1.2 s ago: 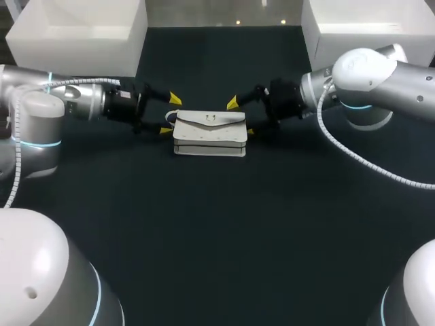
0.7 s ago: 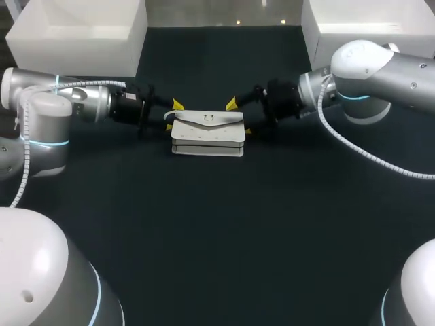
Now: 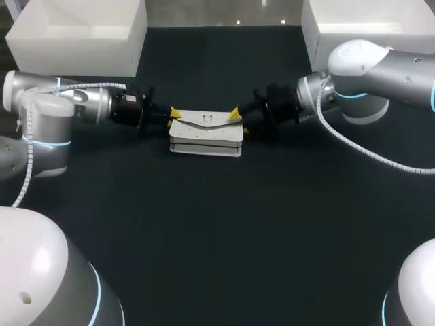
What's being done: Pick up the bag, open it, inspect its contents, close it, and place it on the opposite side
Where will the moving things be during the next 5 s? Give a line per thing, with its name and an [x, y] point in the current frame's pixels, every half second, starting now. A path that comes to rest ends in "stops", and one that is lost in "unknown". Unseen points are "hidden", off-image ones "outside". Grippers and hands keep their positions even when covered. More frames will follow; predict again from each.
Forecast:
white handbag: [206, 132] [206, 132] [207, 132] [207, 132] [207, 132] [207, 132] [207, 132] [213, 131] [230, 129] [247, 128] [249, 128]
robot's left gripper: [176, 118] [174, 118] [174, 120] [174, 117] [166, 116] [155, 118] [143, 119] [132, 116] [118, 109] [112, 102] [108, 101]
robot's right gripper: [237, 124] [238, 122] [238, 124] [238, 123] [243, 126] [242, 131] [240, 130] [246, 127] [270, 125] [281, 123] [283, 123]

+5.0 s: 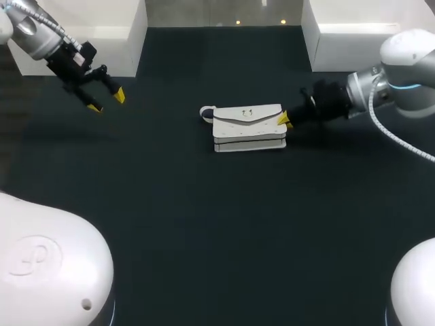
white handbag: [249, 128] [277, 122] [316, 111] [341, 104] [359, 97] [366, 91] [370, 88] [373, 87] stops
robot's left gripper: [108, 101] [96, 95] [86, 94] [82, 92] [79, 92] [75, 95] [73, 98] [74, 99] [78, 99] stops
robot's right gripper: [283, 123] [310, 115] [350, 106] [377, 100] [394, 93] [401, 90] [404, 88] [408, 84] [409, 86] [408, 82] [413, 86]

